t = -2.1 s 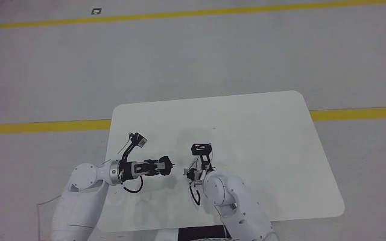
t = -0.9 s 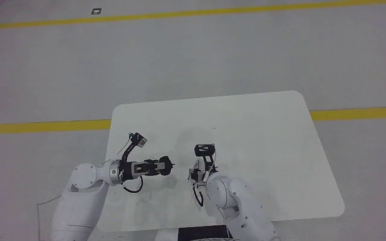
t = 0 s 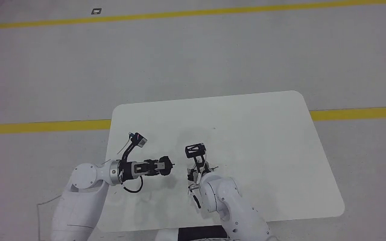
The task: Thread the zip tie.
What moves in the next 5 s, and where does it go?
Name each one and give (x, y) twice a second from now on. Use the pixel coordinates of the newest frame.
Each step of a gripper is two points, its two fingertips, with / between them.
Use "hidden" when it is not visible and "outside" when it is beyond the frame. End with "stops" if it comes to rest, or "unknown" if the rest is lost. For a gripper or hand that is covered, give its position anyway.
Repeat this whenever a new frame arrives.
robot's right gripper: (186, 171)/(205, 167) (180, 175)/(212, 167) (179, 175)/(211, 165) (182, 178)/(213, 164) (181, 178)/(212, 163) (188, 176)/(205, 166) (193, 174)/(204, 168) (194, 173)/(202, 170) (193, 174)/(201, 170) (197, 171)/(200, 170) (199, 170)/(199, 170)

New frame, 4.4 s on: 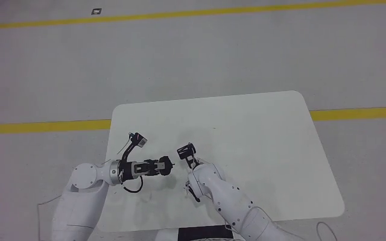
black zip tie: hidden hidden hidden hidden (192, 158) (194, 155) (195, 154) (196, 153) (175, 155) stops
robot's right gripper: (196, 172)/(201, 170) (199, 170)/(199, 170) (198, 169)/(198, 169) (191, 165)/(191, 164) (190, 163)/(190, 163) (191, 156)/(192, 156) (191, 155)/(192, 155) (195, 152)/(195, 152) (175, 154)/(175, 154) stops

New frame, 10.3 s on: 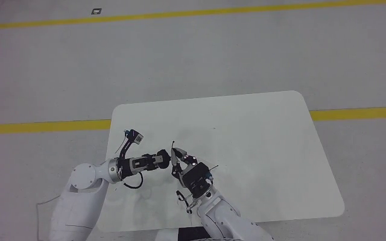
black zip tie: (160, 158) (160, 158) (160, 158) (160, 158) (160, 158) (160, 158) (160, 158) (160, 158) (158, 159) (155, 159) (153, 159)
black zip tie: (171, 150) (171, 149) (171, 149) (172, 150) (172, 151) (172, 152) (171, 152) (173, 154) (172, 155) (167, 154) (163, 152)
robot's left gripper: (170, 157)/(170, 157) (170, 157)/(170, 157) (170, 157)/(170, 157) (170, 157)/(170, 157) (170, 157)/(170, 157) (170, 157)/(170, 157) (170, 157)/(170, 157) (170, 157)/(170, 157) (170, 157)/(170, 157) (168, 155)/(168, 155) (161, 156)/(161, 156)
robot's right gripper: (171, 148)/(172, 148) (171, 148)/(171, 148) (170, 148)/(170, 147) (173, 149)/(173, 149) (173, 151)/(173, 150) (172, 150)/(172, 150) (170, 152)/(170, 152) (170, 153)/(177, 148) (163, 171)/(196, 146) (166, 171)/(197, 148) (172, 177)/(189, 157)

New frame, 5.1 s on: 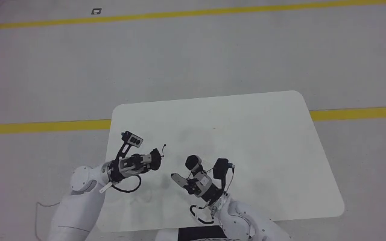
black zip tie: (163, 152) (163, 148) (162, 145) (160, 142) (160, 142) (161, 142) (162, 142) (162, 142) (161, 142) (162, 142) (164, 144)
robot's right gripper: (172, 177)/(190, 157) (170, 170)/(180, 160) (178, 156)/(177, 160) (182, 153)/(176, 162) (183, 152)/(170, 167) (177, 149)/(167, 161) (174, 148)/(165, 158) (170, 149)/(164, 156) (168, 151)/(165, 153) (167, 150)/(164, 153) (166, 151)/(166, 151)

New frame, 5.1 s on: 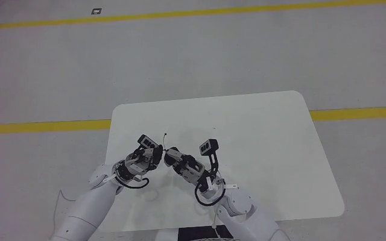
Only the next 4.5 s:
black zip tie: (165, 144) (168, 146) (171, 148) (172, 148) (174, 148) (175, 147) (177, 147) (176, 149) (174, 154) (174, 154)
robot's right gripper: (167, 150)/(167, 150) (173, 148)/(173, 148) (179, 145)/(179, 146) (182, 145)/(182, 145) (184, 144)/(184, 144) (186, 144)/(186, 144) (187, 144)/(187, 144) (192, 142)/(192, 142) (200, 139)/(200, 139) (216, 129)/(203, 137)

